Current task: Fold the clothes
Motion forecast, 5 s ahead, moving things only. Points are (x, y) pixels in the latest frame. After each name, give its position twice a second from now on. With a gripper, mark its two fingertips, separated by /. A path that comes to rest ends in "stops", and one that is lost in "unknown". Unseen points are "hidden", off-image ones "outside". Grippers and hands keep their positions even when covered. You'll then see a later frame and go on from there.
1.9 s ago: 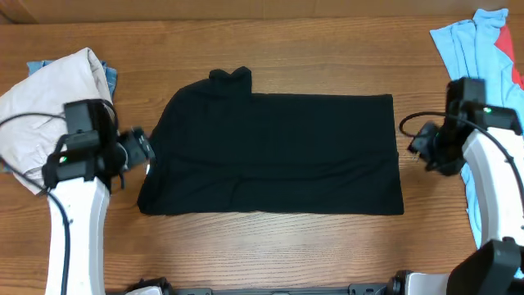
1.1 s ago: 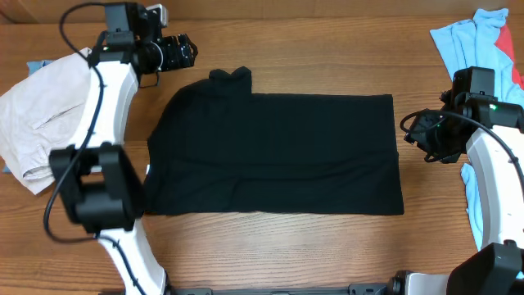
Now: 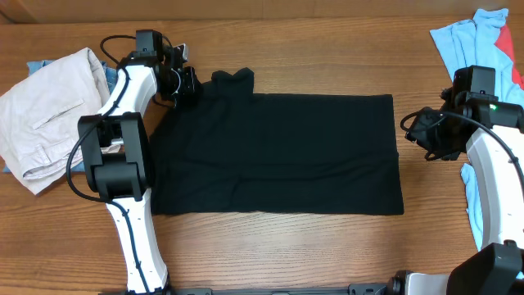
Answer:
black t-shirt: (269, 151) (269, 151) (269, 151) (269, 151) (269, 154) (266, 164) (264, 173) (266, 178) stops
robot's left gripper: (198, 89)/(202, 88) (191, 81)/(192, 80) (189, 90)/(190, 90) (189, 94)/(189, 94) (184, 101)/(184, 101) (167, 105)/(167, 104) (159, 133)/(159, 133) (166, 169)/(166, 169) (163, 193)/(166, 192) (160, 202)/(168, 199) (164, 161)/(170, 159)
robot's right gripper: (408, 134)/(425, 144) (406, 104)/(419, 111) (390, 90)/(404, 96) (385, 98)/(385, 98) (396, 108)/(396, 108) (399, 132)/(399, 132) (400, 146)/(401, 146) (400, 147)/(401, 147) (403, 156)/(403, 156) (402, 164)/(410, 168) (398, 164)/(415, 171)

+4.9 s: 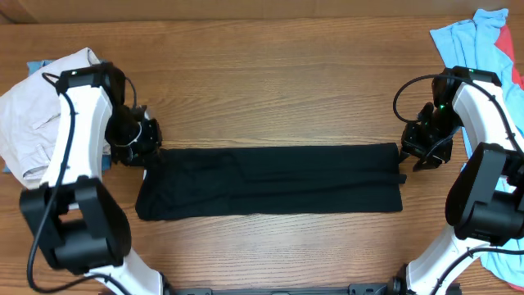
black t-shirt: (269, 180) (269, 180) (269, 180) (254, 171) (247, 170) (245, 173) (250, 171) (262, 167) (275, 163) stops
robot's left gripper: (159, 164)/(165, 162) (198, 175)/(204, 174) (191, 177)/(202, 175) (177, 159)/(189, 156) (168, 161)/(194, 154) (165, 170)/(196, 162) (160, 155)/(196, 145) (158, 150)/(195, 140) (162, 154)/(198, 143) stops
robot's right gripper: (399, 164)/(414, 170) (397, 165)/(415, 172) (394, 164)/(417, 174) (381, 169)/(405, 180) (362, 164)/(383, 176) (350, 170)/(367, 177) (359, 173)/(360, 173) (429, 138)/(429, 139) (348, 134)/(348, 134) (310, 152)/(315, 151) (306, 154)/(314, 152)

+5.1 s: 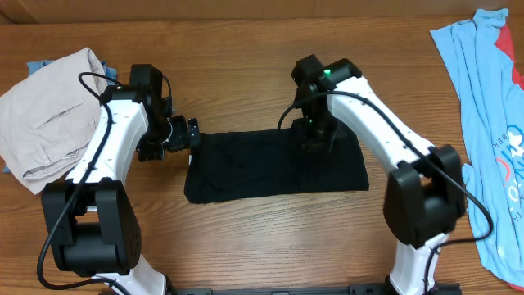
black t-shirt: (278, 162) (278, 162) (278, 162) (278, 162) (269, 161) (205, 151) (206, 145) (221, 151) stops
robot's left gripper: (162, 155)/(198, 145) (162, 159)/(198, 148) (167, 161)/(203, 150) (184, 168)/(212, 161) (203, 173)/(203, 172) (127, 125)/(127, 125) (191, 118)/(191, 118) (228, 145)/(230, 145) (236, 140)/(249, 142) (226, 136)/(251, 139) (185, 88)/(214, 87)
robot's right gripper: (309, 151)/(318, 149) (320, 135)/(331, 133) (326, 141)/(338, 140) (326, 141)/(338, 140) (327, 142)/(338, 140) (346, 136)/(358, 136) (352, 137)/(363, 138) (352, 137)/(363, 138) (352, 137)/(363, 138) (337, 134)/(348, 134) (262, 114)/(271, 112)

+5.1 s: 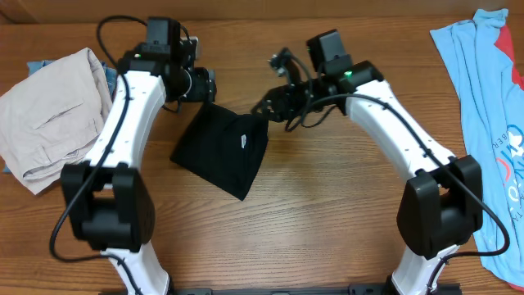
black t-shirt: (224, 151) (226, 157) (235, 160) (258, 156) (265, 156) (266, 158) (270, 158) (272, 157) (272, 157) (272, 157) (254, 154)
robot's left gripper: (187, 92)/(215, 91) (191, 128)/(218, 126) (192, 152)/(208, 150) (196, 174)/(210, 173) (203, 75)/(221, 76) (226, 126)/(241, 126) (217, 168)/(221, 168) (218, 147)/(232, 146) (235, 107)/(263, 108) (255, 123)/(278, 125) (273, 132)/(274, 132)
robot's right gripper: (252, 112)/(261, 109) (243, 135)/(254, 136) (261, 149)/(275, 149) (286, 124)/(304, 120) (294, 117)/(315, 114) (286, 160)/(306, 159) (301, 159)/(320, 155) (303, 149)/(324, 142) (304, 149)/(325, 141) (304, 149)/(326, 141) (309, 150)/(331, 143)

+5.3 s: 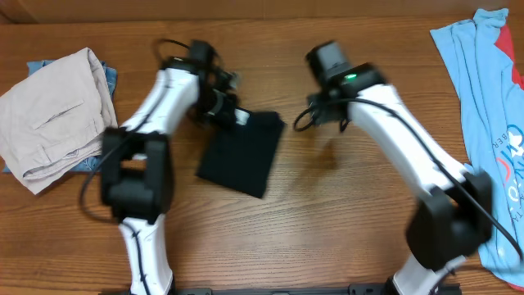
black t-shirt: (241, 151) (115, 122) (80, 114) (65, 109) (59, 113) (53, 118) stops
robot's left gripper: (231, 120)/(232, 120) (117, 92)/(119, 92) (59, 88)/(60, 88) (34, 83)/(35, 83) (29, 76)/(31, 76) (21, 88)/(31, 86) (15, 106)/(56, 88) (68, 111)/(107, 94) (166, 107)/(205, 108) (148, 117)/(192, 120) (121, 160)/(171, 157)
robot's right gripper: (323, 111)/(353, 105) (350, 99)/(383, 96) (349, 100)/(382, 97) (347, 101)/(380, 98) (347, 101)/(379, 99) (345, 101)/(378, 99) (345, 100)/(378, 98) (342, 100)/(379, 98) (332, 85)/(373, 86) (351, 107)/(391, 113) (371, 147)/(414, 148)

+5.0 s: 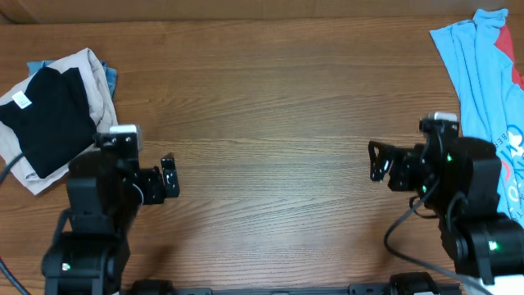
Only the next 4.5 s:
robot's left gripper: (121, 160)/(171, 157) (128, 188)/(175, 183) (132, 188)/(177, 184) (135, 190)/(180, 186) (137, 191)/(181, 187) (137, 191)/(181, 187) (137, 191)/(181, 187) (130, 191)/(176, 186) (120, 205)/(167, 198) (119, 176)/(164, 168)
robot's right gripper: (371, 147)/(414, 148) (369, 155)/(412, 157) (366, 155)/(409, 159) (374, 168)/(417, 167) (375, 164)/(420, 159) (369, 168)/(413, 163) stops

